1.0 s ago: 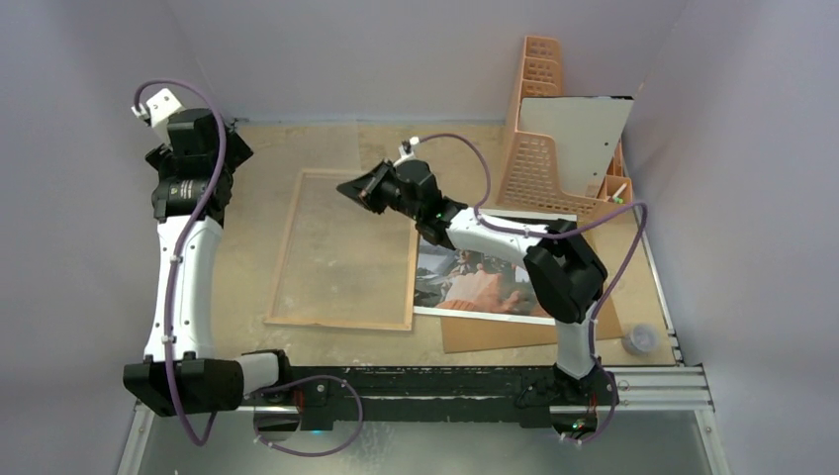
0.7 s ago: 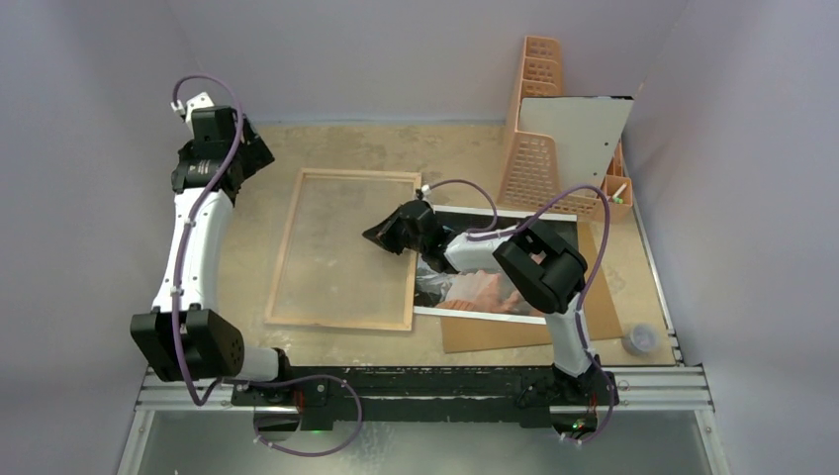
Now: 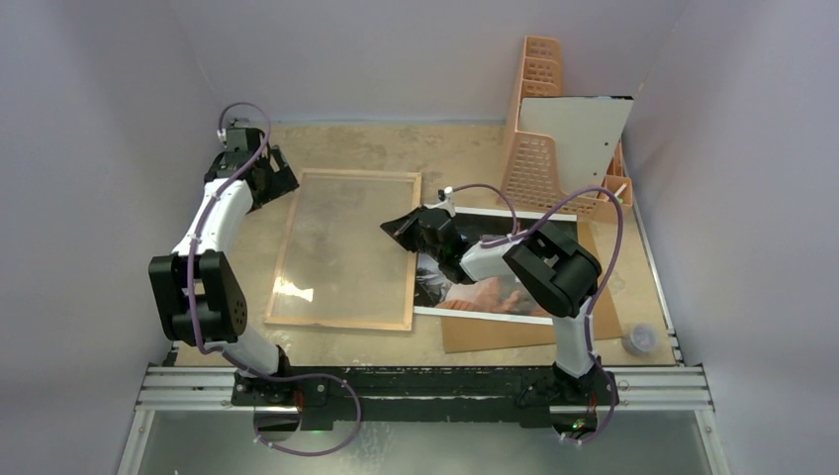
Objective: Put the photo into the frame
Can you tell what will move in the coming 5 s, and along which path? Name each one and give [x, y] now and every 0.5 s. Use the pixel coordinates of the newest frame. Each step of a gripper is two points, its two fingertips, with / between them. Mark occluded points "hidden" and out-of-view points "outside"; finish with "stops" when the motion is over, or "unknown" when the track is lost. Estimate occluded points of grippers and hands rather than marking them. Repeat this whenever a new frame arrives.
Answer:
robot's left gripper: [260, 205]/[292, 188] [263, 212]/[295, 196] [264, 214]/[296, 198] [265, 215]/[296, 200] [266, 215]/[297, 200] [266, 214]/[297, 200] [266, 215]/[297, 201] [266, 215]/[297, 201] [268, 219]/[299, 205] [268, 220]/[298, 207] [263, 229]/[292, 216]

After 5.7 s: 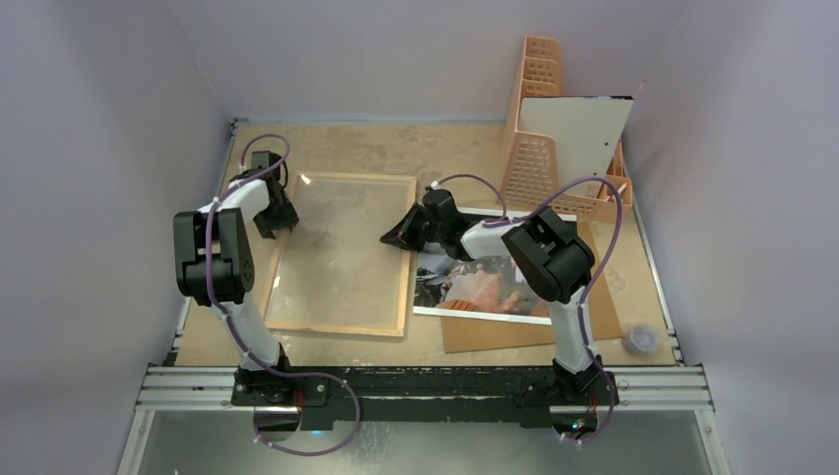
robot's left gripper: [273, 236]/[289, 229] [285, 234]/[300, 226] [289, 237]/[311, 222] [283, 242]/[297, 234] [281, 249]/[288, 245] [281, 249]/[290, 245] [281, 250]/[291, 245] [287, 248]/[293, 244] [288, 247]/[292, 244] [284, 249]/[292, 245] [291, 252]/[293, 250]
robot's right gripper: [382, 240]/[382, 240] [391, 242]/[391, 242] [396, 235]/[401, 238] [388, 238]/[390, 239] [385, 243]/[385, 243] [389, 245]/[389, 245] [391, 248]/[391, 248] [387, 243]/[387, 243] [385, 241]/[385, 241] [387, 243]/[397, 252] [386, 248]/[386, 248]

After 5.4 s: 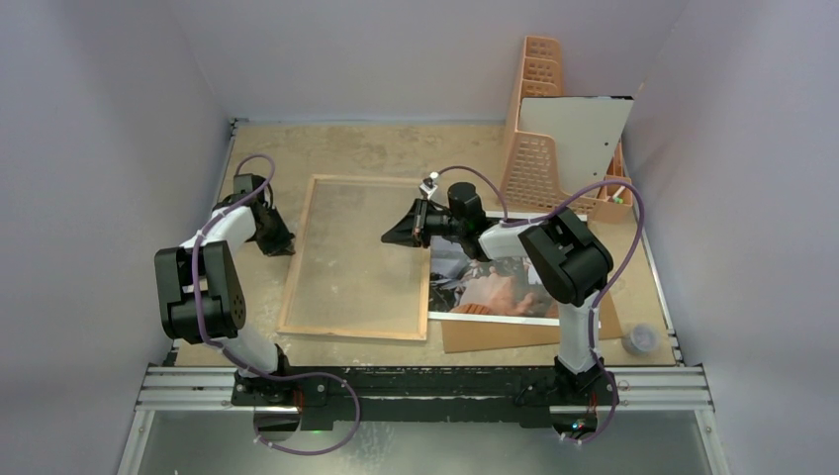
clear plastic sheet: [357, 252] [357, 253] [357, 253] [355, 253] [353, 253] [350, 251] [346, 248] [341, 247] [338, 248] [344, 252] [349, 253]
robot's left gripper: [292, 252]/[294, 251] [291, 252]/[293, 251] [291, 254]/[293, 252] [292, 254]/[294, 253] [278, 254]/[281, 252] [275, 256]/[280, 253] [270, 247]/[280, 241] [269, 244]/[280, 236] [260, 246]/[276, 233] [258, 245]/[278, 229] [269, 238]/[288, 221]
robot's right gripper: [381, 240]/[381, 240] [379, 238]/[379, 238] [381, 243]/[381, 243] [375, 233]/[375, 233] [374, 244]/[374, 244] [381, 257]/[381, 257] [373, 239]/[373, 239] [364, 243]/[364, 243] [365, 243]/[365, 243] [377, 246]/[377, 246] [381, 252]/[381, 252]

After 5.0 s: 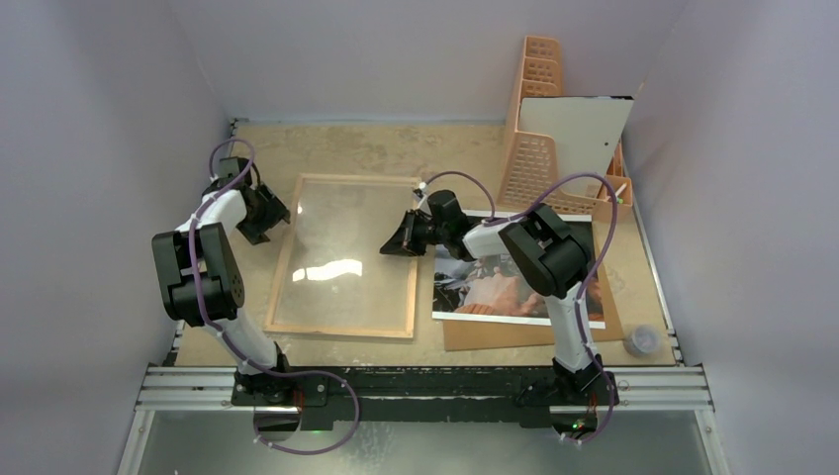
robot's left gripper: [268, 238]/[287, 221] [282, 240]/[294, 229] [286, 238]/[295, 230] [288, 238]/[302, 224] [290, 239]/[307, 221] [287, 238]/[308, 217] [288, 238]/[309, 216] [286, 235]/[306, 215] [278, 236]/[295, 219] [285, 237]/[296, 226] [286, 237]/[298, 225]

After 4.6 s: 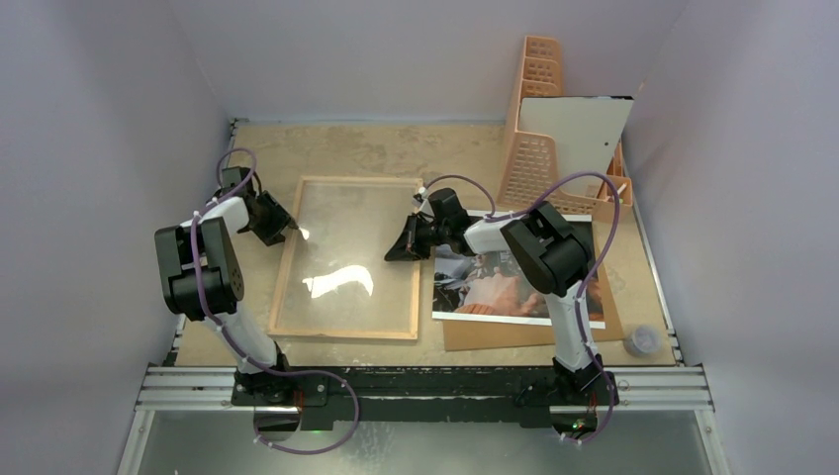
wooden picture frame: [353, 256] [354, 256] [354, 258] [353, 260] [353, 261] [361, 262] [368, 262] stops
robot's left gripper: [285, 237]/[295, 227] [288, 235]/[300, 222] [290, 234]/[306, 215] [288, 233]/[307, 211] [277, 254]/[301, 231] [294, 276]/[313, 256] [292, 276]/[314, 254] [291, 264]/[302, 254] [284, 265]/[295, 256] [279, 266]/[289, 257] [274, 270]/[287, 259]
robot's right gripper: [386, 259]/[386, 259] [385, 258]/[385, 258] [380, 253]/[380, 253] [381, 254]/[383, 256] [383, 256]/[389, 260] [390, 252]/[391, 253] [392, 251]/[398, 254] [393, 250]/[393, 250] [384, 244]/[384, 244] [381, 237]/[381, 237] [381, 230]/[381, 230]

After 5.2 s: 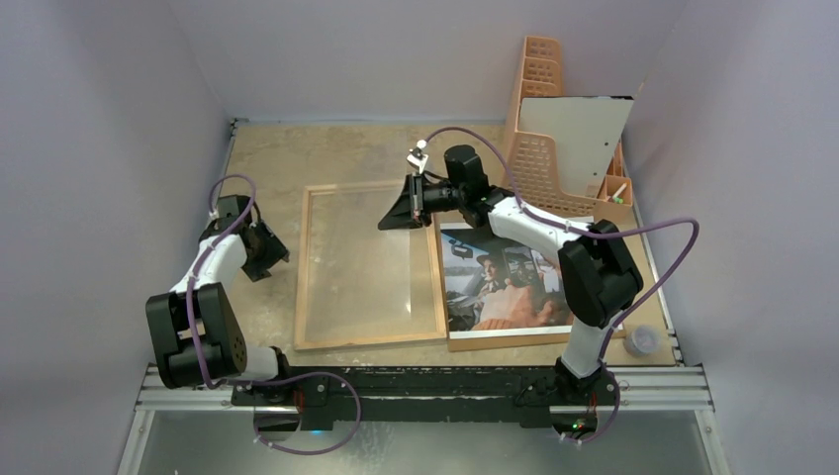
clear plastic sheet: [355, 236] [352, 232] [353, 238] [359, 251] [362, 257] [363, 257] [363, 258] [363, 258] [363, 254] [359, 246] [349, 242]
robot's left gripper: [269, 273]/[285, 259] [257, 273]/[277, 256] [256, 273]/[276, 256] [268, 267]/[290, 248] [272, 266]/[294, 247] [270, 266]/[291, 248] [286, 268]/[297, 258] [292, 273]/[302, 263] [285, 270]/[293, 262] [287, 272]/[294, 266] [259, 266]/[270, 255]
robot's right gripper: [379, 226]/[379, 226] [376, 221]/[376, 221] [377, 234]/[377, 234] [391, 245]/[391, 245] [397, 243]/[397, 243] [398, 245]/[398, 245] [397, 251]/[404, 253] [398, 253]/[402, 254] [397, 239]/[397, 239] [389, 225]/[389, 225] [374, 222]/[374, 222]

